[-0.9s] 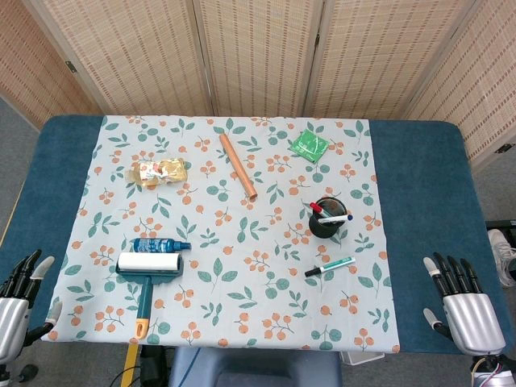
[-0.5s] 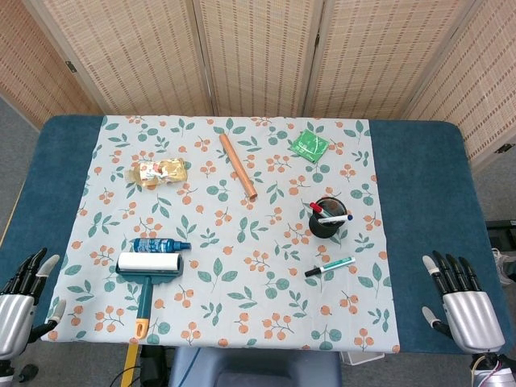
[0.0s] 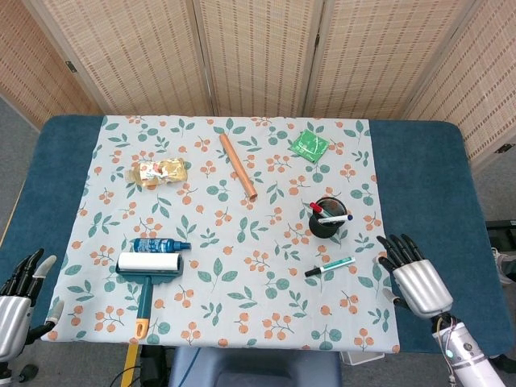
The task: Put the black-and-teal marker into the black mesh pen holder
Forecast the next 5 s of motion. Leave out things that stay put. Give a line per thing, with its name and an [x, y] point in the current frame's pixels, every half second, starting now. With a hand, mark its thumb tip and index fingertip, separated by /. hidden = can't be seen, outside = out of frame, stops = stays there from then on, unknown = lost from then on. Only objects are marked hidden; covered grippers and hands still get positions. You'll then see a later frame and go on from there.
black-and-teal marker: [330, 267] [330, 267] [330, 267] [330, 267] [330, 267] [329, 268] [325, 258] [325, 207] [328, 196] [325, 200] [327, 211]
left robot hand: [62, 302]/[54, 257] [57, 305]/[48, 259] [52, 307]/[41, 261] [48, 307]/[36, 263] [50, 308]/[36, 264] [47, 309]/[34, 265] [51, 307]/[39, 263] [50, 304]/[38, 260] [50, 303]/[40, 259] [49, 302]/[37, 258] [52, 301]/[42, 257]
right robot hand: [385, 290]/[381, 260] [358, 297]/[338, 264] [336, 289]/[316, 264] [327, 283]/[309, 260] [324, 279]/[310, 258] [323, 276]/[312, 259] [318, 267]/[314, 253] [317, 220]/[323, 204] [320, 208]/[328, 193] [319, 212]/[329, 190] [347, 227]/[366, 173]

